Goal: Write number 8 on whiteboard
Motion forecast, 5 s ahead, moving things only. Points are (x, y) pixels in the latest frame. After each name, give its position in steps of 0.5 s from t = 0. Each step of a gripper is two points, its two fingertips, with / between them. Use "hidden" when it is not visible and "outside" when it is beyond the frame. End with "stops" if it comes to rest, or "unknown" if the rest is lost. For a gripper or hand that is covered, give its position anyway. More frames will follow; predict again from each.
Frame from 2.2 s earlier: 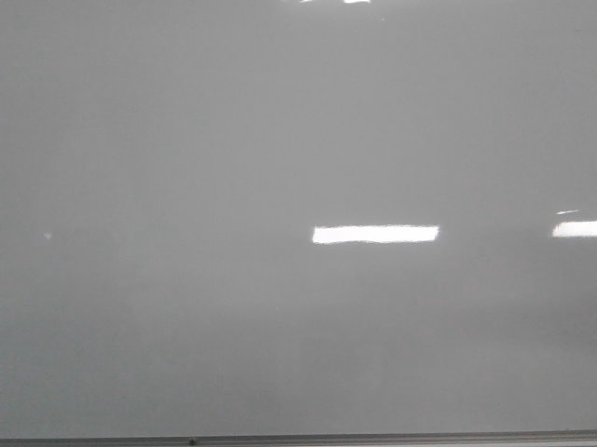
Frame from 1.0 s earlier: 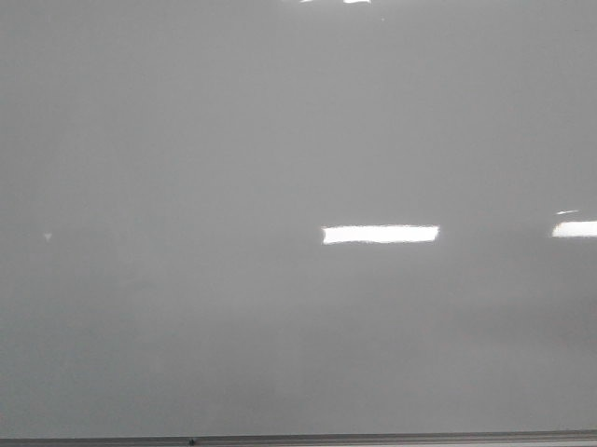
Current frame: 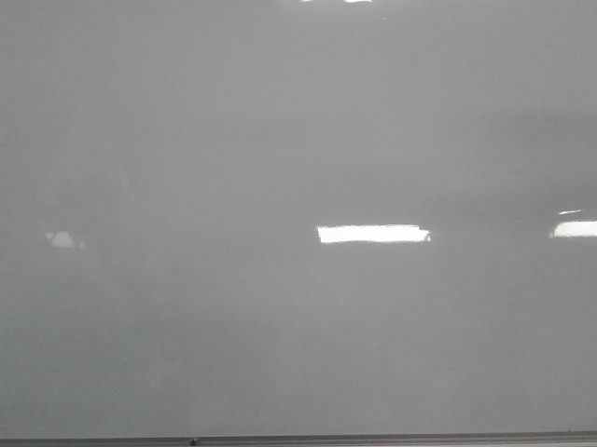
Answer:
black whiteboard marker with taped red piece: hidden hidden hidden hidden hidden hidden hidden (98, 109) (136, 132) (136, 130) (169, 160)
left gripper: outside outside outside outside outside outside outside (111, 209)/(119, 183) (145, 254)/(157, 223) (145, 251)/(157, 221) (174, 267)/(185, 229)
right gripper: outside outside outside outside outside outside outside outside (375, 48)/(300, 19) (217, 116)/(131, 68) (243, 138)/(167, 97)

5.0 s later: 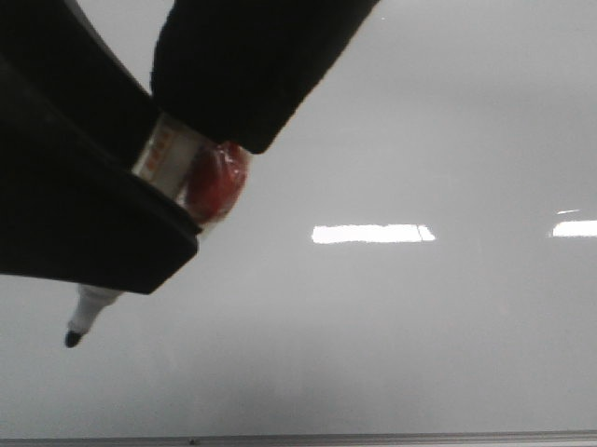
black whiteboard marker with taped red piece: (171, 161) (392, 136) (408, 105) (280, 76) (266, 131) (253, 187) (224, 211) (254, 134) (251, 102) (223, 82) (175, 66)
right gripper: (244, 139)/(169, 98) (446, 122)/(403, 90) (452, 100)/(431, 69) (310, 62)/(296, 41) (293, 119)/(279, 99) (275, 177)/(262, 157) (244, 204)/(232, 184) (276, 127)/(264, 107) (273, 95)/(261, 74) (260, 70)/(233, 43) (240, 46)/(185, 9)

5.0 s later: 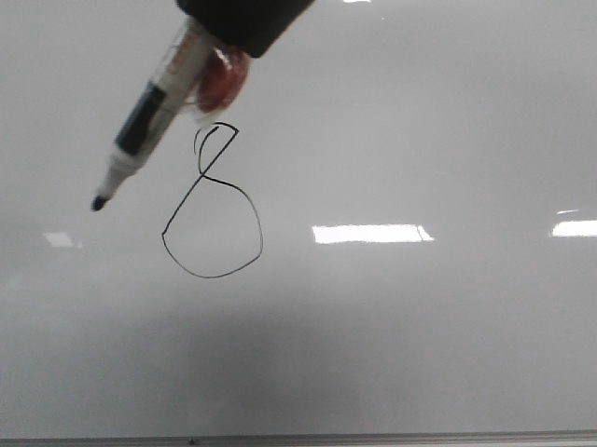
black whiteboard marker with taped red piece: (184, 65) (1, 74) (0, 76) (2, 98) hidden hidden hidden hidden hidden hidden hidden
right gripper: (248, 46)/(194, 8) (65, 43)/(6, 19) (51, 35)/(0, 13) outside outside outside outside outside outside outside outside

